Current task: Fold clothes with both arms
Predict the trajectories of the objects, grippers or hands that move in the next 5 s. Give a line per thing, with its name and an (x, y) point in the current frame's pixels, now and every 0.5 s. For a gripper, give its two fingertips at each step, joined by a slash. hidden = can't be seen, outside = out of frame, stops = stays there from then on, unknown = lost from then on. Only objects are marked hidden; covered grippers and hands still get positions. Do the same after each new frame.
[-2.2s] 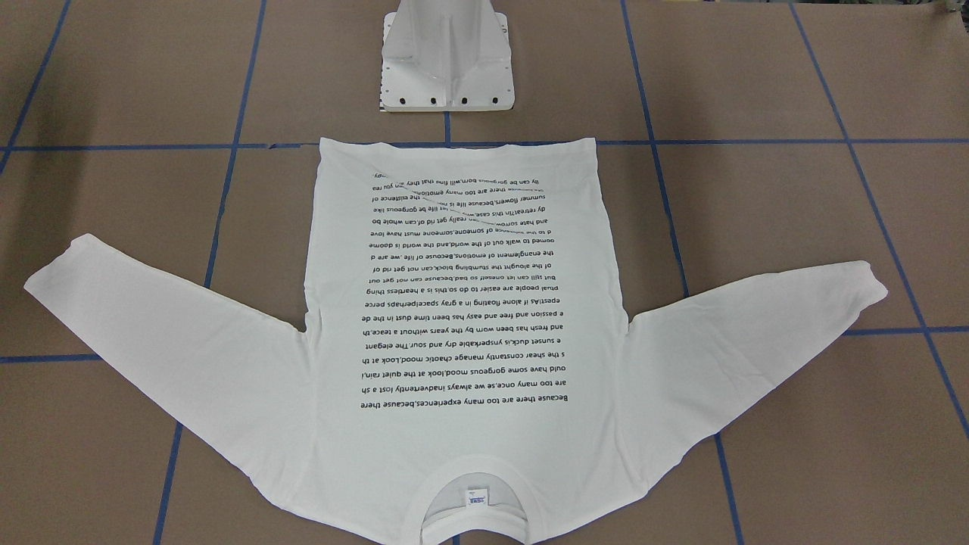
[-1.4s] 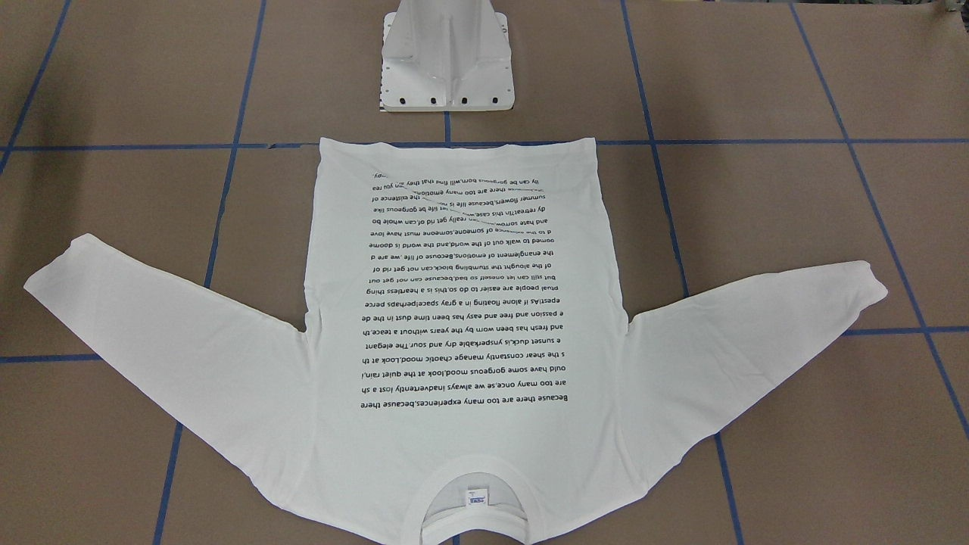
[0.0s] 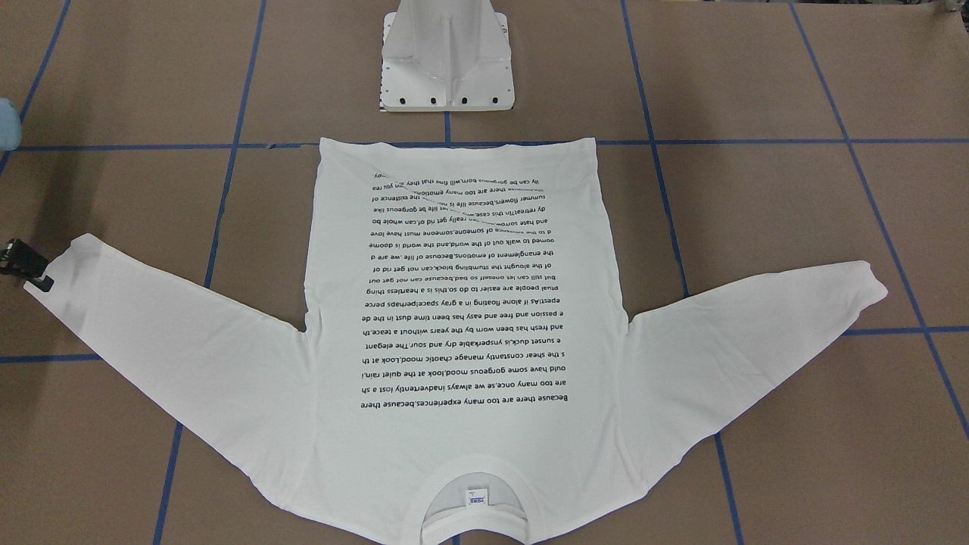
white long-sleeve shirt with black text: (457, 354) (457, 354) (457, 354) (457, 354) (458, 354) (459, 353) (474, 356) (487, 358) (497, 359) stops
robot's right gripper: (52, 288)/(4, 289) (60, 287)/(18, 287) (56, 287)/(29, 287) (46, 283)/(45, 283) (47, 275)/(46, 275) (78, 271)/(77, 271) (184, 271)/(182, 271) (338, 299)/(336, 299) (472, 330)/(471, 329) (533, 325)/(531, 325) (567, 333)/(545, 330)

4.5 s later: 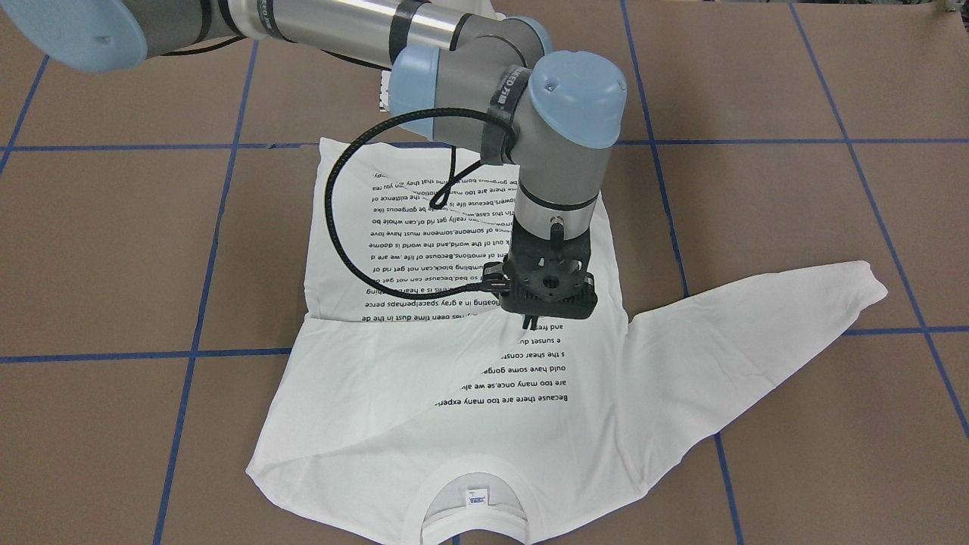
robot's left gripper: outside outside outside outside outside/(930, 218) (949, 251)/(888, 236) (909, 261)/(856, 249) (896, 268)/(847, 261) (888, 272)/(849, 268) (877, 270)/(850, 268) (868, 269)/(849, 268)
robot's right gripper: (533, 325)/(532, 325) (568, 333)/(545, 330) (594, 331)/(528, 326) (495, 345)/(419, 349) (300, 367)/(215, 384) (107, 307)/(18, 329) (7, 239)/outside outside stops

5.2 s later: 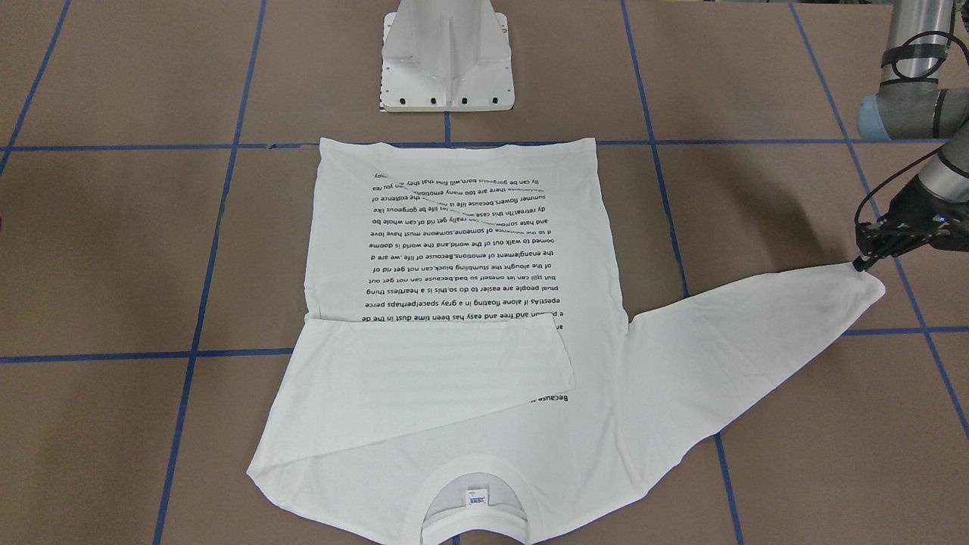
white long-sleeve shirt with black text: (500, 359) (499, 359) (496, 359) (491, 360) (482, 360) (472, 359) stops
robot's left gripper: (861, 269)/(853, 269) (836, 267)/(835, 267) (825, 293)/(824, 292) (783, 303)/(783, 303) (635, 293)/(634, 293) (482, 302)/(481, 302) (395, 298)/(394, 298) (382, 288)/(367, 287) (407, 272)/(346, 265) (500, 251)/(440, 239) (575, 219)/(518, 203)
robot's right gripper: outside (0, 228)/outside (1, 227)/outside (2, 227)/outside outside outside outside outside (15, 243)/outside (91, 250)/(14, 262) (197, 221)/(128, 227)

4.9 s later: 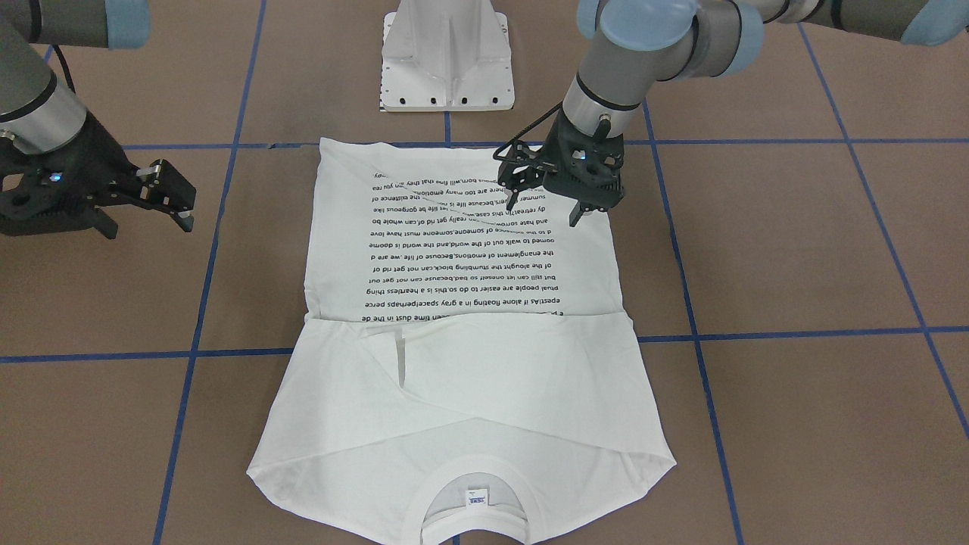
robot's left gripper: (567, 224)/(510, 209) (606, 195)/(550, 179) (599, 165)/(548, 153) (600, 153)/(553, 147) (604, 154)/(560, 152) (600, 157)/(560, 154) (597, 154)/(563, 152) (588, 151)/(567, 150) (574, 144)/(573, 144) (568, 132)/(566, 132) (567, 130)/(566, 130)
robot's right gripper: (183, 232)/(113, 239) (232, 175)/(172, 181) (254, 149)/(204, 153) (294, 134)/(246, 135) (302, 129)/(255, 130) (302, 130)/(255, 131) (301, 131)/(255, 132) (301, 131)/(254, 132) (303, 130)/(257, 131) (321, 128)/(280, 126) (338, 134)/(306, 133)

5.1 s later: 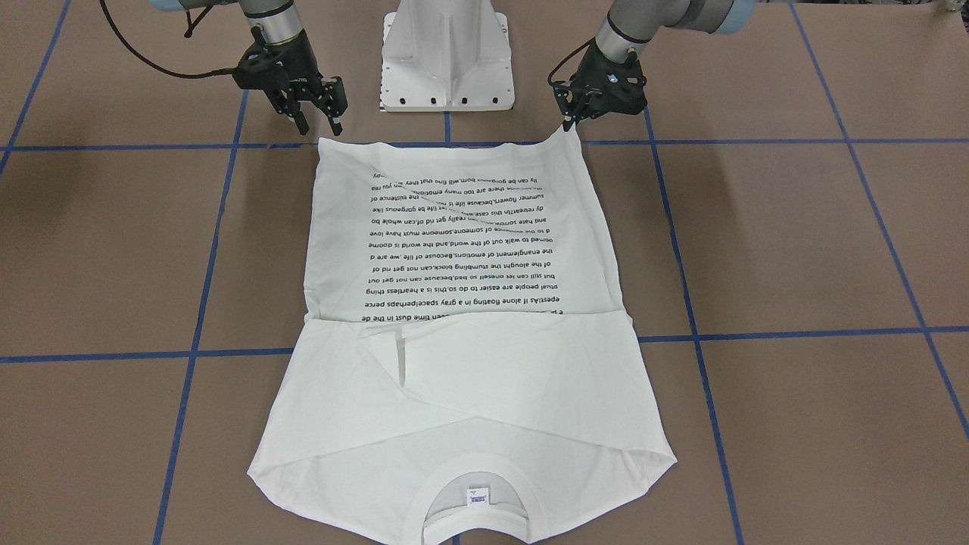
white long-sleeve shirt with black text: (465, 357) (465, 357) (465, 357) (465, 357) (465, 357) (465, 357) (463, 326) (461, 287) (462, 273) (467, 304) (472, 335)
robot's left gripper: (567, 130)/(566, 130) (565, 129)/(564, 129) (564, 127)/(563, 127) (563, 126)/(563, 126) (563, 125)/(562, 124) (562, 124)/(561, 124) (564, 105)/(563, 105) (577, 36)/(576, 36) (596, 71)/(594, 71) (632, 148)/(630, 148) (647, 245)/(646, 245)
robot's right gripper: (338, 135)/(307, 134) (336, 142)/(306, 140) (335, 144)/(314, 143) (333, 146)/(318, 146) (330, 151)/(314, 150) (330, 152)/(320, 152) (326, 134)/(325, 134) (292, 74)/(291, 74) (280, 98)/(279, 98) (264, 154)/(263, 154) (285, 255)/(284, 256)

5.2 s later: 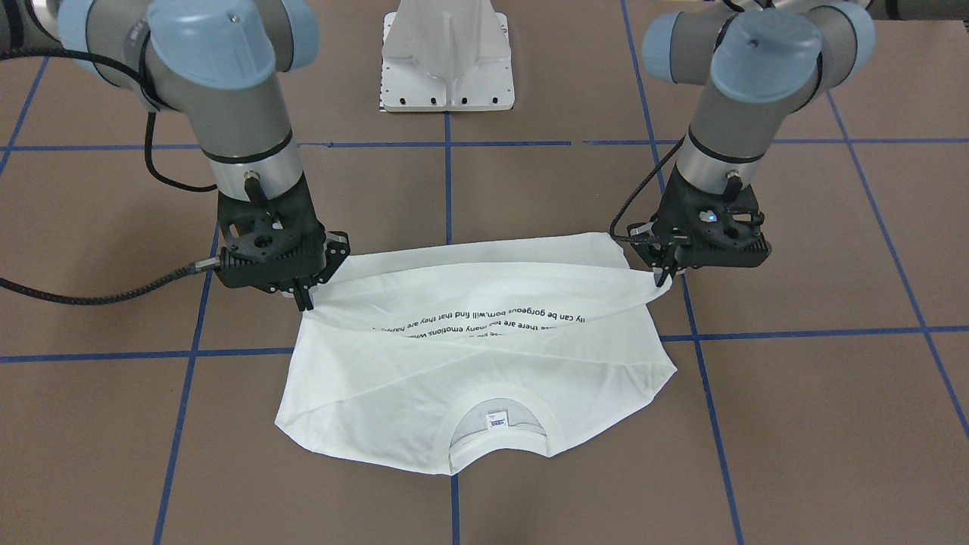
white long-sleeve shirt with black text: (474, 347) (473, 349) (471, 351) (472, 352) (474, 353) (474, 353) (474, 353) (474, 353) (479, 353) (546, 354) (583, 354)
robot's left gripper: (660, 281)/(659, 281) (668, 359)/(667, 359) (665, 387)/(655, 386) (682, 362)/(632, 354) (681, 292)/(629, 280) (635, 248)/(587, 242) (622, 249)/(585, 245) (618, 252)/(590, 250) (605, 250)/(604, 250) (672, 276)/(671, 275) (785, 369)/(783, 369)
robot's right gripper: (304, 298)/(302, 298) (313, 381)/(312, 381) (296, 409)/(294, 409) (302, 411)/(280, 413) (331, 397)/(269, 404) (336, 393)/(268, 401) (337, 394)/(270, 404) (338, 393)/(271, 403) (339, 392)/(273, 402) (350, 382)/(285, 395) (363, 378)/(299, 395)

